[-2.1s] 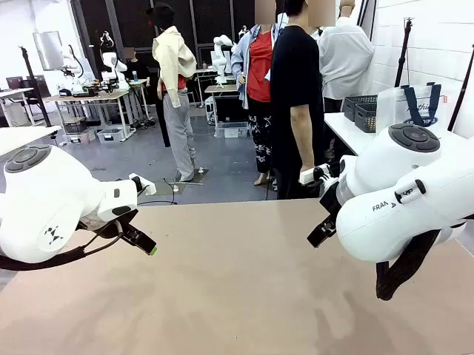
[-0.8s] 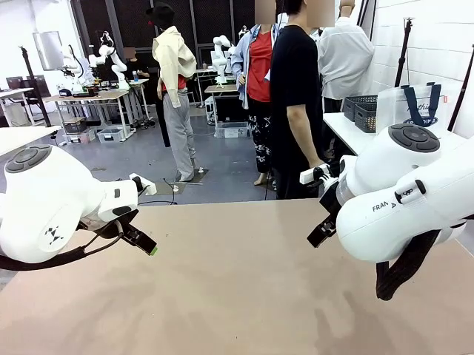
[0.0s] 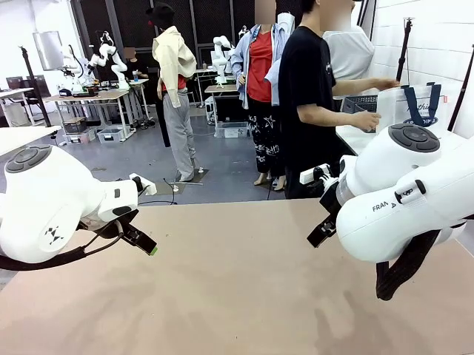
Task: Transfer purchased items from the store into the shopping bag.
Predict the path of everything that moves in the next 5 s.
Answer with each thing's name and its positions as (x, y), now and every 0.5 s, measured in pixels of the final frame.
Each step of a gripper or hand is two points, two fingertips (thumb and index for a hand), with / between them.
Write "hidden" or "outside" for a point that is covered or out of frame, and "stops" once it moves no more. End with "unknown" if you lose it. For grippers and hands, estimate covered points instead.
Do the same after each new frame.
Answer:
translucent white shopping bag with navy handles: (415, 112) (415, 112) (410, 112) (375, 119) (322, 129) (265, 165) (244, 194) (235, 215) stops
hand on the left: (380, 115)/(378, 122) (387, 111)/(390, 118) (379, 106)/(381, 113) (335, 106)/(338, 111) (283, 103)/(289, 110) (247, 122)/(251, 131) (231, 152)/(232, 162) (220, 175)/(219, 188) (218, 171)/(215, 182) (218, 170)/(213, 180) (214, 176)/(210, 185)
hand on the right: (393, 87)/(400, 84) (458, 102)/(466, 106) (444, 112)/(450, 116) outside outside (281, 195)/(288, 205) (270, 209)/(278, 223) (264, 217)/(272, 234) (293, 192)/(292, 202) (306, 179)/(308, 188) (300, 178)/(303, 186)
robot's left gripper: (153, 253)/(130, 238) (153, 253)/(130, 238) (153, 253)/(130, 238) (153, 253)/(130, 238) (153, 253)/(130, 238) (153, 253)/(130, 238) (153, 253)/(130, 238) (153, 253)/(130, 238) (153, 253)/(130, 238) (161, 251)/(137, 239) (154, 215)/(131, 211)
robot's right gripper: (337, 227)/(312, 245) (337, 227)/(312, 245) (337, 227)/(312, 245) (337, 227)/(312, 245) (337, 227)/(312, 245) (337, 227)/(312, 245) (337, 227)/(312, 245) (337, 227)/(312, 245) (337, 227)/(312, 245) (324, 231)/(299, 247) (317, 201)/(292, 215)

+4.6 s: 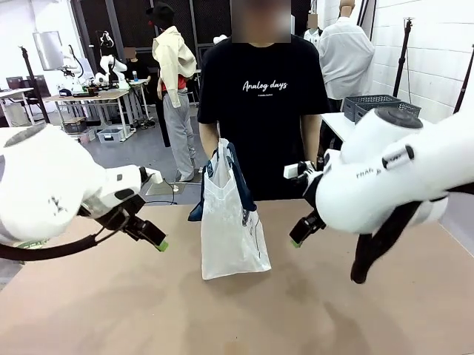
dark gray plastic basket: (387, 117) (387, 117) (387, 117) (387, 117) (387, 117) (387, 117) (387, 117) (385, 113) (379, 109) (373, 119) (365, 137)
hand on the left: (218, 170)/(213, 180) (213, 178)/(209, 187) (209, 185)/(205, 193) (220, 192)/(215, 201) (276, 202)/(271, 210) (320, 192)/(315, 197) (330, 192)/(326, 197) (338, 180)/(340, 184) (354, 139)/(362, 150) (369, 107)/(372, 130) (346, 118)/(348, 138)
hand on the right: (307, 177)/(311, 186) (298, 179)/(302, 186) (289, 180)/(292, 186) (282, 180)/(284, 186) outside (357, 106)/(354, 121) (364, 108)/(361, 123) (360, 103)/(359, 120) (351, 99)/(350, 114) (345, 104)/(345, 115) (341, 116)/(345, 127)
robot's left gripper: (164, 249)/(140, 238) (153, 202)/(129, 200) (173, 168)/(149, 168) (175, 168)/(150, 168) (188, 147)/(159, 153) (199, 142)/(170, 149) (199, 143)/(170, 150) (199, 146)/(170, 156) (207, 157)/(178, 168) (211, 160)/(182, 172) (218, 157)/(190, 171)
robot's right gripper: (319, 229)/(294, 245) (315, 190)/(290, 204) (304, 152)/(279, 163) (302, 153)/(277, 164) (292, 143)/(262, 146) (275, 136)/(243, 136) (270, 139)/(237, 138) (252, 154)/(218, 152) (256, 158)/(222, 157) (259, 160)/(226, 158) (259, 161)/(226, 158)

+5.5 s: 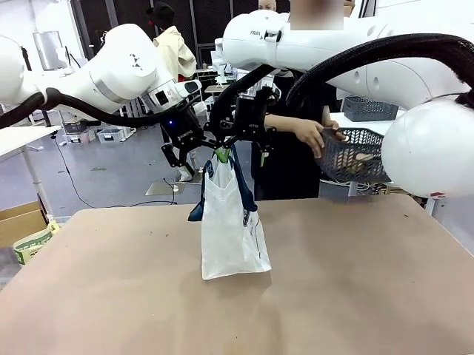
translucent white shopping bag with navy handles: (232, 216) (232, 216) (231, 214) (227, 211) (224, 208) (223, 208) (223, 207) (227, 207) stops
dark gray plastic basket: (357, 155) (353, 181) (363, 213) (368, 226) (371, 233) stops
brown spiral notebook: (351, 160) (344, 184) (350, 212) (352, 223) (354, 231) (354, 232) (354, 232) (354, 232) (353, 230) (353, 224) (345, 157)
black stapler: hidden hidden hidden hidden (380, 229) (380, 229) (380, 229) (380, 229) (379, 226) (378, 224) (338, 115)
chunky yellow and black tool: hidden (348, 205) (354, 234) (357, 251) (358, 264) stops
small pack with yellow and blue parts: hidden hidden (387, 246) (388, 254) (389, 264) stops
hand on the left: (324, 129)/(324, 146) (317, 146)/(313, 159) (318, 168)/(313, 182) (318, 180)/(314, 195) (317, 190)/(313, 205) (317, 185)/(311, 201) (308, 163)/(305, 176) (317, 149)/(321, 159) (319, 152)/(322, 161) (321, 153)/(324, 162) (333, 136)/(337, 144)
hand on the right: (337, 127)/(345, 138) (332, 145)/(343, 157) (338, 167)/(351, 179) (340, 176)/(354, 189) (339, 181)/(354, 194) (343, 179)/(357, 193) (353, 182)/(374, 196) (353, 231)/(395, 240) (353, 227)/(388, 235) (359, 216)/(384, 226) (358, 152)/(361, 162)
robot's left gripper: (223, 164)/(195, 177) (216, 168)/(186, 179) (214, 173)/(192, 180) (207, 176)/(199, 179) (190, 184)/(189, 184) (176, 185)/(175, 185) (176, 183)/(175, 183) (169, 187)/(169, 187) stops
robot's right gripper: (259, 168)/(226, 164) (258, 168)/(226, 165) (248, 171)/(229, 168) (238, 171)/(235, 171) (253, 168)/(252, 168) (275, 177)/(275, 177) (276, 178)/(275, 178) (288, 170)/(288, 170) (285, 171)/(285, 171) (285, 179)/(285, 179) (286, 180)/(286, 181)

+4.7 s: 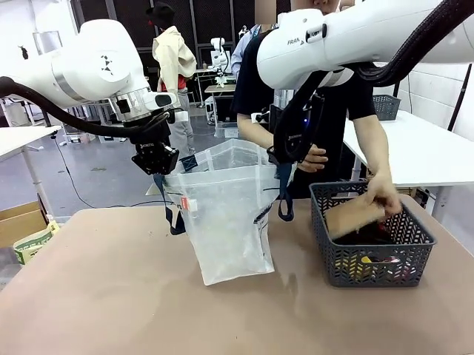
brown spiral notebook: (355, 216) (339, 118) (307, 127) (274, 110) (240, 92) (221, 90) (223, 112) (226, 133) (230, 145) (233, 192) (233, 242)
black stapler: hidden (338, 115) (315, 132) (274, 112) (233, 93) (210, 91) (213, 114) (216, 137) (219, 147) (223, 158) (232, 208)
hand on the left: (324, 152)/(327, 160) (338, 126)/(344, 134) (296, 133)/(301, 142) (260, 113)/(266, 121) (224, 92)/(231, 100) (207, 89)/(210, 97) (217, 112)/(212, 121) (227, 135)/(214, 145) (231, 143)/(217, 156) (233, 153)/(220, 165) (239, 145)/(225, 155)
hand on the right: (368, 203)/(387, 215) (351, 119)/(344, 126) (327, 115)/(321, 143) outside outside outside outside outside (257, 106)/(255, 120) (261, 105)/(259, 118) (286, 123)/(289, 136)

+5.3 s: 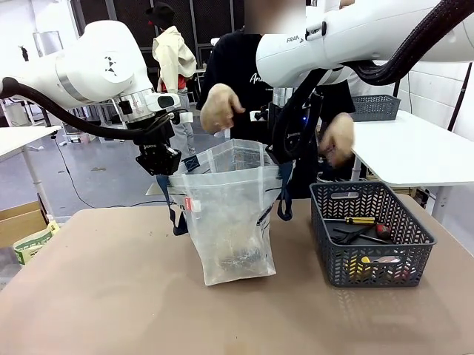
black scissors: (353, 235) (353, 235) (353, 235) (369, 210) (384, 184) (371, 166) (315, 160) (258, 154) (224, 150) hidden hidden
black pen: (362, 237) (362, 237) (362, 237) (368, 211) (374, 185) (358, 165) (308, 151) (258, 138) (228, 129) hidden hidden
chunky yellow and black tool: (357, 266) (357, 266) (357, 266) (356, 267) (356, 269) (338, 247) (295, 193) (252, 138) (226, 105) hidden hidden
hand on the left: (244, 110)/(233, 124) (335, 183)/(328, 192) (344, 222)/(335, 238) (350, 234)/(342, 247) (356, 246)/(350, 256) (343, 231)/(337, 240) (300, 177)/(293, 186) (257, 122)/(249, 131) (233, 92)/(225, 101) (237, 99)/(231, 107) (242, 107)/(237, 113)
hand on the right: (321, 149)/(331, 163) (357, 241)/(368, 243) (358, 237)/(368, 241) (369, 208)/(370, 214) (379, 180)/(371, 188) (365, 156)/(353, 165) (313, 139)/(304, 150) (262, 122)/(255, 134) (231, 112)/(225, 125) outside outside

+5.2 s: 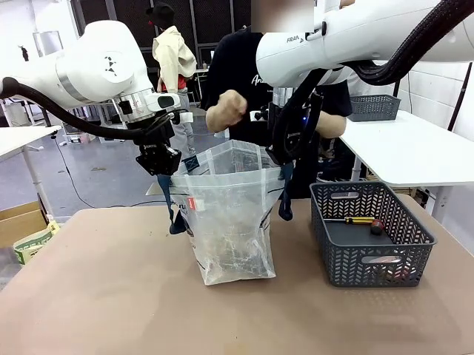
slim yellow utility knife: (352, 220) (352, 220) (351, 221) (348, 217) (339, 197) (331, 177) (314, 160) (265, 153) (227, 148) hidden hidden
red and black tool: (377, 227) hidden hidden hidden hidden hidden (376, 173) hidden hidden hidden hidden
small pack with yellow and blue parts: (390, 266) (390, 266) (390, 266) (389, 261) (385, 234) (381, 207) (365, 175) (300, 125) (246, 91) (239, 124) (232, 156)
hand on the left: (244, 109)/(239, 115) (325, 187)/(320, 194) (358, 220)/(352, 226) (358, 217)/(352, 223) (348, 191)/(347, 199) (338, 165)/(342, 174) (321, 143)/(328, 154) (276, 140)/(274, 150) (240, 136)/(231, 145) (239, 124)/(236, 132) (237, 113)/(241, 120)
hand on the right: outside (369, 226)/(381, 237) (373, 238)/(384, 248) (377, 249)/(389, 257) (372, 223)/(387, 233) (367, 197)/(385, 209) (351, 166)/(370, 179) (291, 114)/(304, 125) (242, 79)/(249, 89) (231, 115)/(243, 124) (221, 151)/(237, 160)

